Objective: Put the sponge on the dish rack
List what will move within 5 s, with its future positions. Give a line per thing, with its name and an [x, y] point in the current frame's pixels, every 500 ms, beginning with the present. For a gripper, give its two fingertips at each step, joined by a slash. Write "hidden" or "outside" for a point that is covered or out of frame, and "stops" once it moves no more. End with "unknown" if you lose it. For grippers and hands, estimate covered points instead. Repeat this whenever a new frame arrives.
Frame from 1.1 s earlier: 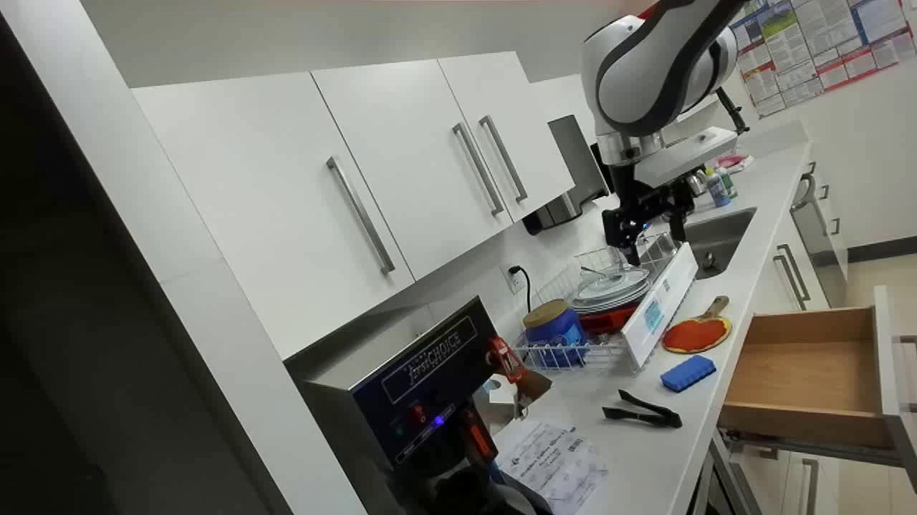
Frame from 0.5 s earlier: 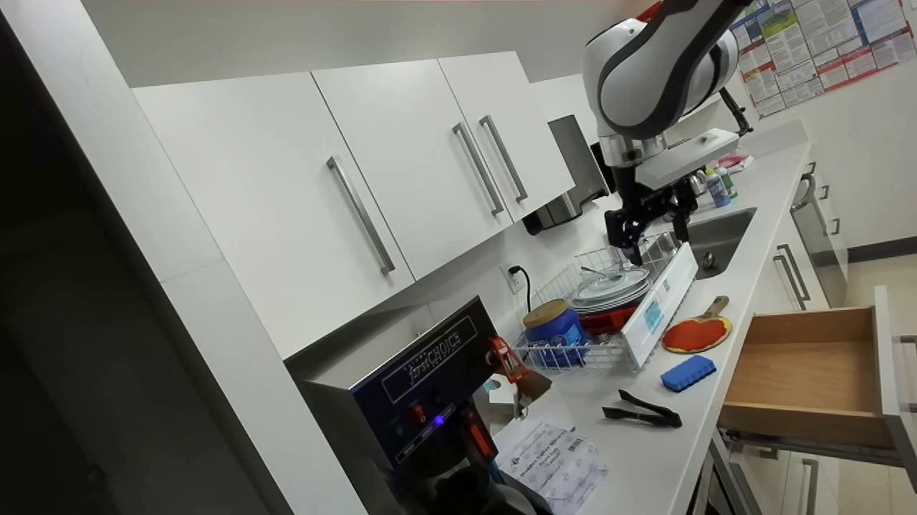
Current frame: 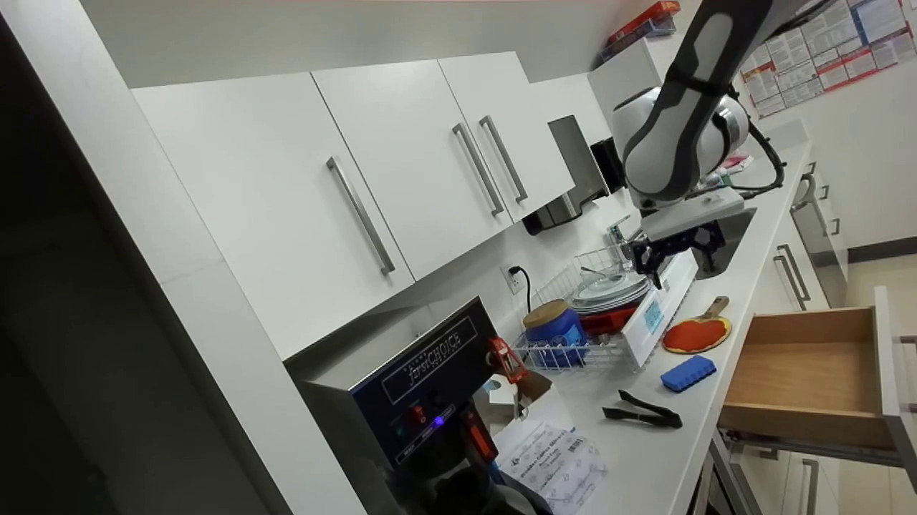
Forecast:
blue sponge: [688, 373] [688, 373] [688, 373] [688, 373] [688, 373] [688, 373] [687, 373] [685, 373] [679, 361] [666, 326] [636, 287]
gripper: [706, 269]/[659, 285] [715, 306]/[666, 316] [718, 311]/[668, 316] [709, 338]/[666, 332] [707, 347]/[670, 337] [705, 356]/[670, 345] [696, 369]/[665, 355] [695, 380]/[669, 366] [688, 374]/[671, 365] [680, 333]/[661, 326] [644, 287]/[624, 281]

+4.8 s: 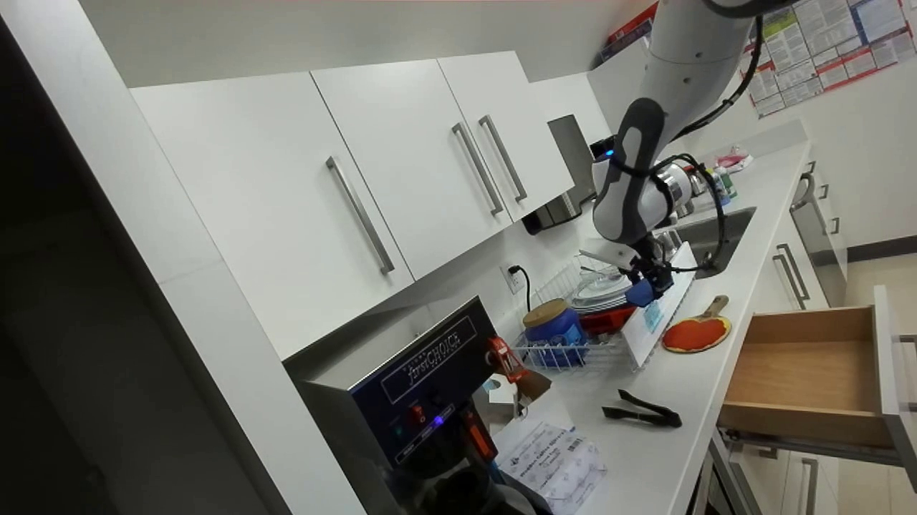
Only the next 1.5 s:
blue sponge: [648, 289] [619, 284] [614, 288] [608, 296]
gripper: [659, 298]/[640, 291] [629, 289]/[609, 283] [628, 294]/[608, 288] [619, 300]/[600, 298]

